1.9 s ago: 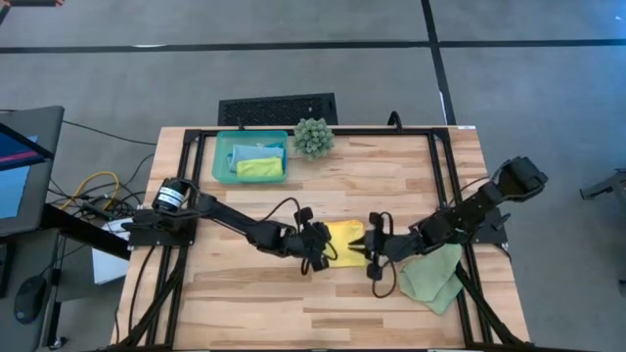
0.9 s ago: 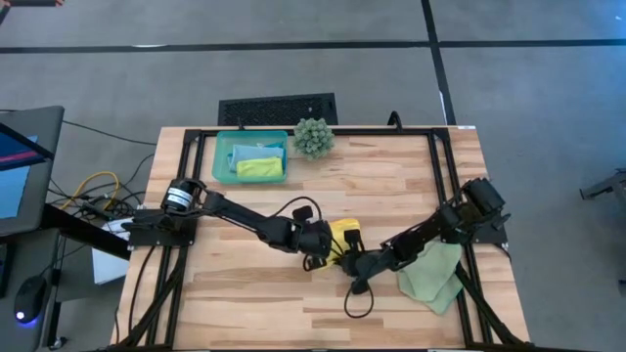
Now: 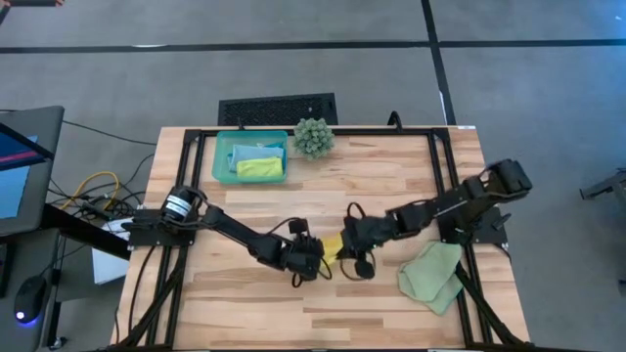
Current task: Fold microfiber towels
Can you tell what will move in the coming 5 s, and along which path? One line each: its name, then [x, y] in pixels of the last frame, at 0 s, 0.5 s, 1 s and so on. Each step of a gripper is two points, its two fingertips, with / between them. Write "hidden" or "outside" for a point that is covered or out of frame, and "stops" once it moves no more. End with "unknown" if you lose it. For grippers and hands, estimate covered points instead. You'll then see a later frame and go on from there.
robot's left gripper: [317, 244]/[317, 247] [308, 240]/[309, 243] [311, 245]/[311, 248] [314, 244]/[314, 247] [314, 245]/[314, 248] [314, 245]/[315, 248] [314, 245]/[315, 248] [314, 245]/[314, 248] [314, 240]/[315, 243] [314, 239]/[314, 242] [299, 233]/[300, 235]
robot's right gripper: [337, 260]/[337, 259] [334, 255]/[333, 254] [330, 258]/[329, 257] [329, 255]/[329, 254] [330, 239]/[329, 238] [328, 235]/[328, 233] [328, 235]/[327, 226] [338, 230]/[337, 227] [334, 244]/[334, 243] [331, 237]/[330, 229] [324, 248]/[322, 239]

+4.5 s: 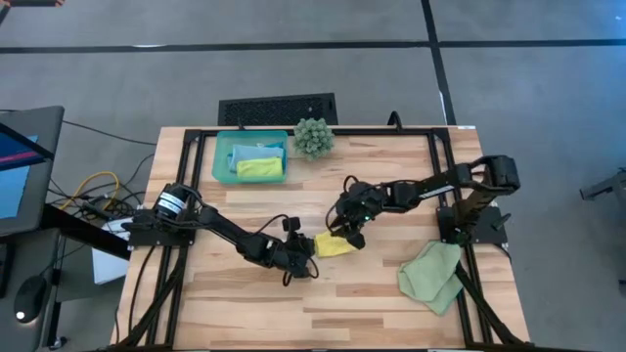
yellow microfiber towel: [335, 243] [331, 247] [327, 250] [325, 251] [322, 255] [312, 260] [284, 190] [265, 154] [264, 143] stops
robot's left gripper: [314, 239]/[314, 242] [299, 233]/[300, 235] [304, 235]/[305, 240] [313, 231]/[319, 245] [314, 246]/[318, 256] [309, 264]/[309, 265] [281, 194]/[281, 194] [257, 145]/[258, 146] [267, 145]/[267, 146] [266, 140]/[266, 145] [256, 131]/[258, 141]
robot's right gripper: [331, 237]/[330, 229] [324, 248]/[322, 239] [315, 251]/[311, 237] [339, 240]/[338, 223] [352, 264]/[349, 245] [354, 267]/[350, 248] [354, 267]/[351, 248] [353, 261]/[350, 242] [347, 236]/[347, 217] [348, 228]/[349, 210] [349, 231]/[350, 213]

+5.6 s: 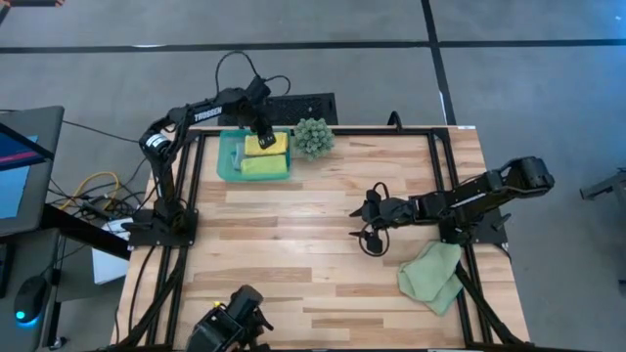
robot's left gripper: [273, 135]/[273, 135] [271, 135]/[271, 135] [269, 137]/[269, 137] [283, 163]/[283, 163] [283, 196]/[283, 196] [284, 204]/[284, 205] [283, 196]/[283, 196] [258, 161]/[259, 161] [258, 156]/[258, 156] [267, 164]/[267, 164] [277, 178]/[277, 178]
robot's right gripper: [349, 234]/[350, 215] [349, 233]/[350, 215] [359, 217]/[362, 199] [382, 222]/[380, 200] [391, 219]/[387, 200] stops

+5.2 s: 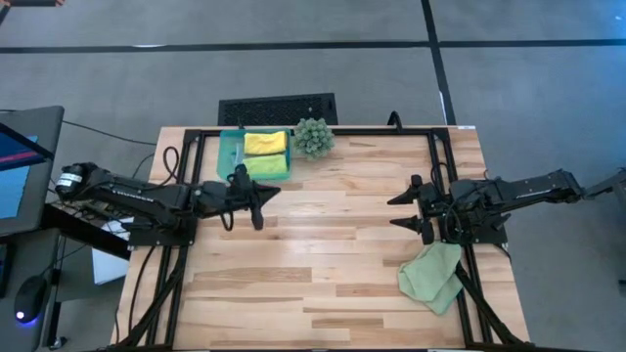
pale green microfiber towel: [431, 277] [431, 277] [431, 277] [431, 277] [431, 277] [431, 277] [431, 277] [431, 278] [413, 276] [398, 267] [384, 257]
robot's left gripper: [280, 187]/[281, 188] [279, 209]/[279, 210] [281, 215]/[281, 216] [291, 214]/[291, 214] [292, 207]/[292, 208] [294, 198]/[294, 198] [295, 199]/[295, 199] [295, 199]/[295, 199] [296, 199]/[296, 199] [296, 203]/[296, 203] [298, 222]/[298, 222]
robot's right gripper: [391, 222]/[388, 203] [391, 222]/[388, 203] [391, 222]/[388, 203] [388, 211]/[388, 192] [382, 203]/[381, 186] [384, 231]/[390, 215] [372, 246]/[379, 231] [426, 280]/[428, 261] [413, 283]/[413, 279] [380, 235]/[380, 234] [401, 259]/[404, 247]

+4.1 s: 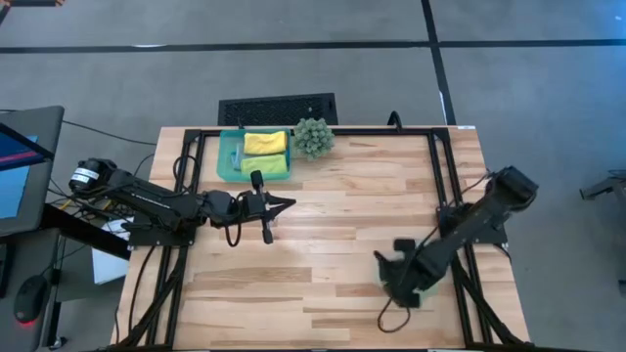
pale green microfiber towel: [409, 276] [395, 265] [381, 255] [367, 244] [366, 243] [348, 218] [352, 212] [359, 212] [360, 210] [355, 207] [347, 200]
robot's left gripper: [296, 200]/[296, 200] [296, 203]/[296, 203] [299, 228]/[299, 228] [304, 245]/[304, 246] [317, 238]/[317, 239] [320, 202]/[320, 202] [327, 213]/[326, 226] [336, 219]/[337, 231] [345, 219]/[346, 229] [339, 202]/[339, 202] [314, 190]/[314, 190]
robot's right gripper: [401, 278]/[401, 277] [382, 236]/[383, 234] [391, 261]/[393, 247] [365, 203]/[370, 194] [367, 201]/[368, 200] [364, 167]/[365, 167] [380, 186]/[380, 185] [368, 199]/[368, 197] [372, 210]/[372, 208] [378, 227]/[378, 225] [388, 252]/[387, 250]

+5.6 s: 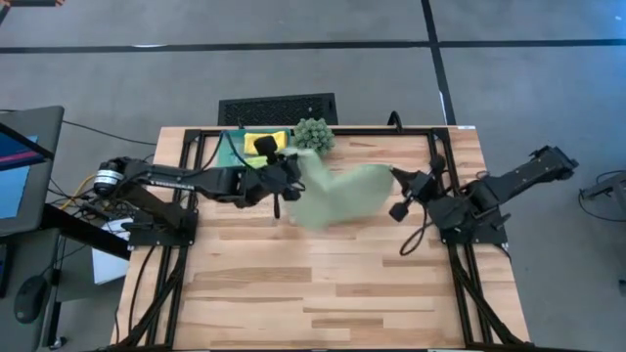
pale green microfiber towel: [336, 192] [332, 213] [327, 241] [327, 244] [322, 250] [324, 250] [323, 252] [326, 260] [329, 263] [337, 268] [339, 269]
robot's left gripper: [299, 158]/[299, 158] [293, 240]/[293, 240] [284, 283]/[283, 287] [287, 264]/[289, 271] [287, 282]/[287, 283] [283, 292]/[283, 292] [284, 315]/[283, 316] [273, 280]/[276, 290] [270, 232]/[272, 234] [306, 274]/[306, 274] [329, 278]/[329, 278]
robot's right gripper: [390, 172]/[391, 172] [380, 246]/[380, 244] [388, 299]/[386, 283] [364, 293]/[366, 279] [363, 276]/[366, 268] [369, 280]/[372, 273] [362, 276]/[364, 269] [363, 278]/[365, 271] [364, 281]/[366, 274] stops

